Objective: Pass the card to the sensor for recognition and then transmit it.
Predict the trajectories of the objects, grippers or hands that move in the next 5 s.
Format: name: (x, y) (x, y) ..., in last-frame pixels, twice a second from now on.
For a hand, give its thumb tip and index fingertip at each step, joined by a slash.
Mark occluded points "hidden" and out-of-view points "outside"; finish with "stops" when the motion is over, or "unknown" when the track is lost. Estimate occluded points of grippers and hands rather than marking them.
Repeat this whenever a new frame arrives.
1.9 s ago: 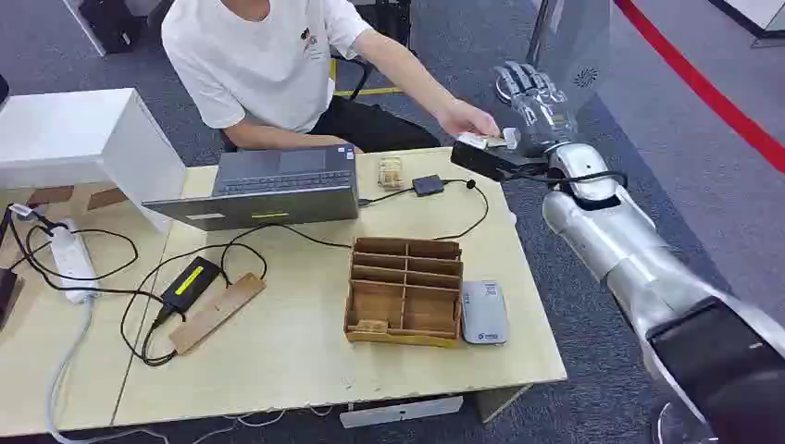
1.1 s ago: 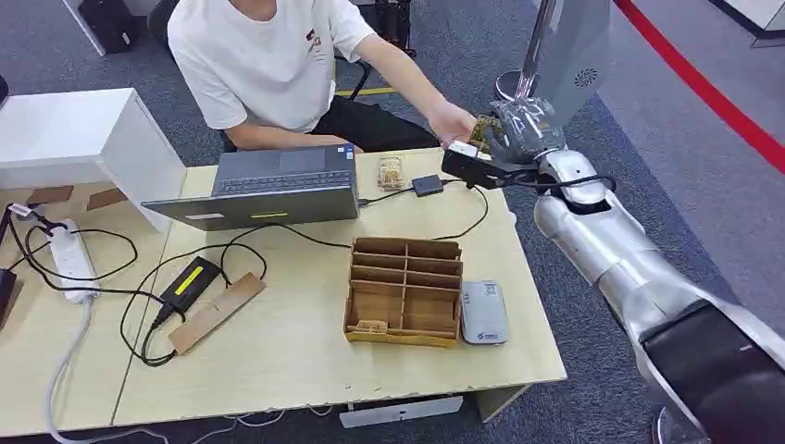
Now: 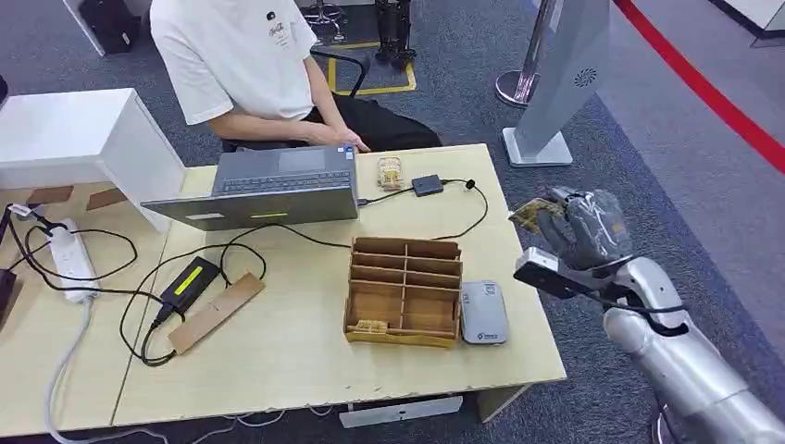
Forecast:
yellow printed card: (531, 216) (500, 283) (459, 319) (453, 321) (463, 290) (475, 286) (485, 317) (488, 308) (471, 202) (424, 136) (404, 153)
yellow printed card: (372, 327) (372, 327) (355, 324) (348, 323) (344, 320) stops
wooden desk organizer: (404, 292) (404, 292) (390, 294) (386, 294) (383, 294) stops
right robot hand: (541, 217)/(545, 200) (507, 286)/(509, 269) (464, 321)/(462, 303) (456, 323)/(454, 304) (468, 291)/(467, 274) (480, 288)/(480, 270) (491, 318)/(490, 301) (493, 309)/(493, 291) (480, 204)/(481, 185) (432, 150)/(431, 124) (436, 186)/(432, 128)
human hand on the right: (356, 137)/(365, 148) (357, 140)/(365, 150) (357, 139)/(365, 150) (357, 141)/(363, 151) (378, 145)/(388, 149) (401, 143)/(409, 151) (413, 150)/(415, 167) (423, 173)/(426, 190) (444, 179)/(442, 196) (421, 136)/(425, 163) (397, 152)/(412, 166)

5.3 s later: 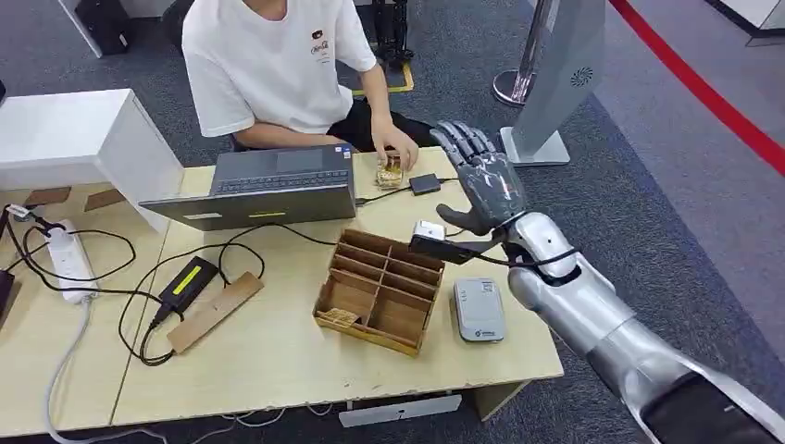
yellow printed card: (391, 163) (387, 165) hidden hidden (388, 164) (391, 159) (395, 152) (404, 154) (414, 157) (393, 150) (378, 143)
yellow printed card: (342, 319) (342, 319) (342, 319) (346, 316) (353, 310) (355, 309) (355, 309) (355, 309) (355, 309) (352, 297) (353, 292)
wooden desk organizer: (379, 292) (379, 292) (379, 292) (381, 287) (384, 279) (385, 277) (385, 277) (385, 277) (385, 277) (382, 273) (380, 271)
right robot hand: (438, 209)/(433, 131) (494, 258)/(495, 185) (519, 329)/(521, 264) (518, 369)/(518, 307) (509, 386)/(506, 322) (478, 399)/(471, 333) (440, 412)/(430, 343) (421, 400)/(412, 333) (402, 389)/(393, 322) (365, 377)/(353, 310) (349, 374)/(337, 309)
human hand on the left: (345, 145)/(358, 152) (345, 145)/(358, 152) (342, 145)/(356, 153) (341, 145)/(354, 153) (340, 145)/(352, 153) (347, 141)/(355, 151) (357, 136)/(359, 147) (371, 148)/(376, 161) (385, 160)/(393, 174) (384, 148)/(393, 163) (378, 148)/(388, 162)
human hand on the right: (383, 162)/(404, 168) (375, 164)/(398, 170) (369, 188)/(385, 202) (363, 209)/(378, 224) (360, 215)/(381, 226) (371, 185)/(391, 194) (385, 147)/(404, 153) (397, 146)/(411, 151) (410, 145)/(419, 149) (388, 137)/(397, 142) (378, 138)/(385, 143)

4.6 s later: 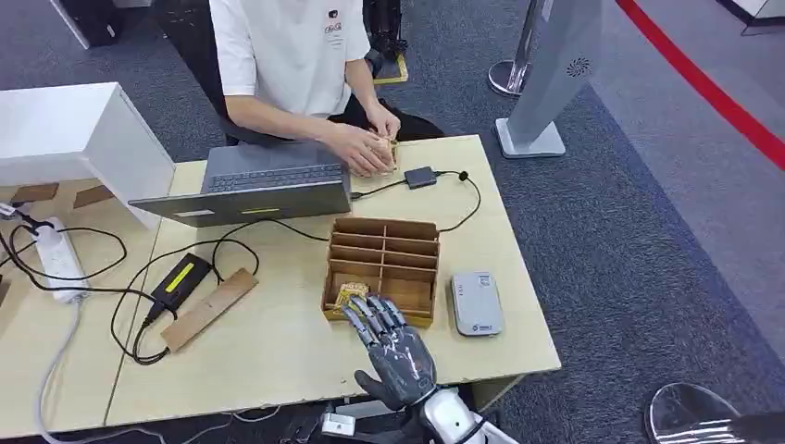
yellow printed card: (388, 148) (375, 142) (376, 157) (378, 160) (375, 161) (379, 161) (390, 157) stops
yellow printed card: (384, 159) (380, 162) (378, 164) (378, 164) (376, 166) (378, 167) (365, 170) stops
right robot hand: (357, 374)/(343, 308) (347, 374)/(335, 309) (340, 373)/(326, 306) (334, 373)/(318, 305) (332, 373)/(315, 306) (330, 370)/(313, 305) (328, 369)/(310, 303) (325, 360)/(309, 292) (322, 348)/(306, 280) (316, 344)/(301, 275) (313, 345)/(297, 276)
human hand on the left: (383, 145)/(392, 159) (377, 148)/(386, 163) (368, 156)/(378, 169) (370, 157)/(380, 170) (362, 157)/(368, 174) (359, 151)/(363, 170) (370, 155)/(374, 173) (375, 153)/(382, 172) (391, 179)/(395, 200) (401, 201)/(398, 223) (398, 207)/(395, 228)
human hand on the right: (381, 135)/(391, 140) (377, 139)/(384, 144) (377, 141)/(384, 147) (378, 149)/(389, 155) (363, 149)/(383, 160) (367, 157)/(386, 163) (377, 155)/(400, 161) stops

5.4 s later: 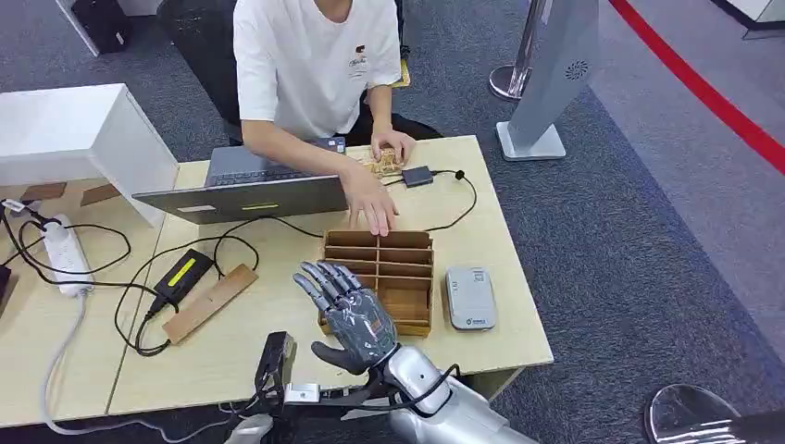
right robot hand: (313, 346)/(296, 276) (313, 347)/(294, 277) (318, 358)/(300, 291) (321, 356)/(304, 288) (330, 342)/(318, 272) (335, 336)/(325, 267) (335, 336)/(325, 266) (336, 335)/(327, 265) (337, 336)/(328, 266) (340, 346)/(330, 277) (344, 362)/(332, 295)
human hand on the left: (395, 210)/(392, 229) (368, 139)/(378, 157) (245, 137)/(247, 155) (188, 182)/(174, 221) (188, 185)/(182, 227) (208, 197)/(206, 215) (329, 313)/(321, 343) (330, 313)/(327, 340) (308, 269)/(305, 295) (295, 122)/(294, 142) (344, 18)/(350, 24)
human hand on the right: (377, 157)/(399, 161) (375, 155)/(399, 161) (373, 157)/(399, 162) (374, 155)/(396, 156) (377, 155)/(400, 159) (378, 155)/(401, 156) (378, 155)/(401, 156) (378, 155)/(401, 157) (378, 155)/(401, 157) (347, 133)/(355, 137) (302, 104)/(287, 110)

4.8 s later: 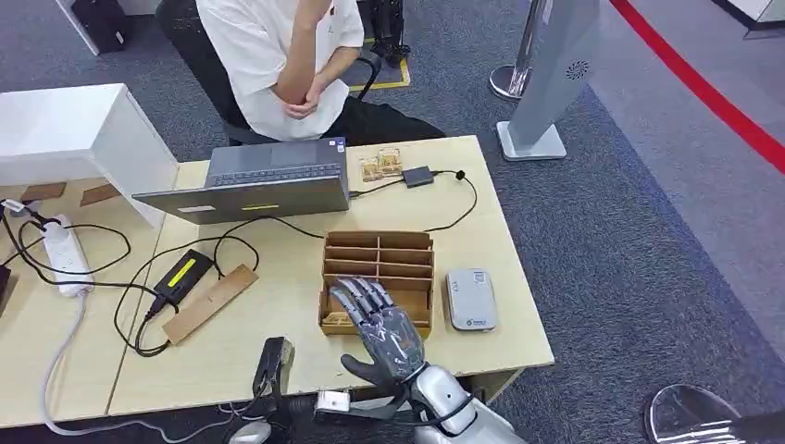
yellow printed card: (341, 319) (341, 319) (341, 319) (341, 319) (341, 319) (341, 318) (342, 316) (343, 313) (337, 283) (327, 221) (316, 174)
right robot hand: (343, 358)/(331, 289) (345, 368)/(333, 303) (344, 359)/(330, 293) (344, 354)/(330, 287) (344, 352)/(331, 292) (344, 339)/(337, 307) (344, 331)/(340, 305) (345, 322)/(344, 303) (338, 290)/(336, 273) (331, 226)/(333, 205) (320, 181)/(318, 161)
human hand on the left: (326, 2)/(331, 6) (371, 42)/(379, 50) (371, 64)/(378, 73) (366, 78)/(373, 85) (368, 81)/(375, 89) (369, 85)/(375, 93) (368, 90)/(374, 99) (367, 96)/(373, 104) (369, 67)/(375, 77) (365, 72)/(371, 81) (328, 122)/(335, 151)
human hand on the right: (302, 102)/(287, 108) (302, 107)/(286, 114) (305, 108)/(290, 114) (307, 109)/(292, 117) (310, 110)/(295, 118) (314, 109)/(299, 118) (324, 102)/(308, 116) (335, 95)/(318, 113) (313, 105)/(292, 117) (304, 110)/(281, 120) (296, 109)/(281, 115)

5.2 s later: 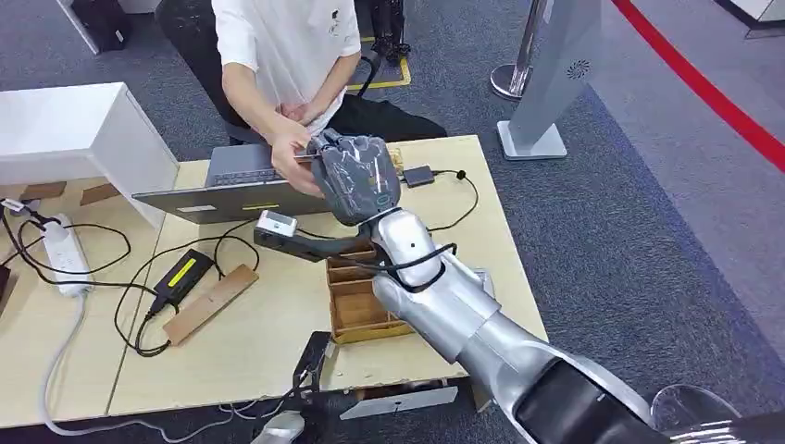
yellow printed card: (312, 157) (323, 127) (346, 100) (370, 118) (382, 148) (386, 161) stops
right robot hand: (315, 166)/(312, 146) (322, 167)/(313, 121) (358, 174)/(346, 94) (462, 164)/(459, 91) (596, 178)/(603, 117) outside outside outside outside outside outside
human hand on the left: (310, 146)/(318, 185) (320, 118)/(325, 139) (345, 93)/(355, 106) (340, 109)/(347, 125) (289, 135)/(292, 149) (269, 145)/(270, 159) (269, 146)/(270, 160) stops
human hand on the right: (293, 108)/(282, 113) (309, 101)/(307, 107) (345, 93)/(354, 106) (368, 113)/(378, 127) (373, 151)/(395, 156) (375, 166)/(402, 169) stops

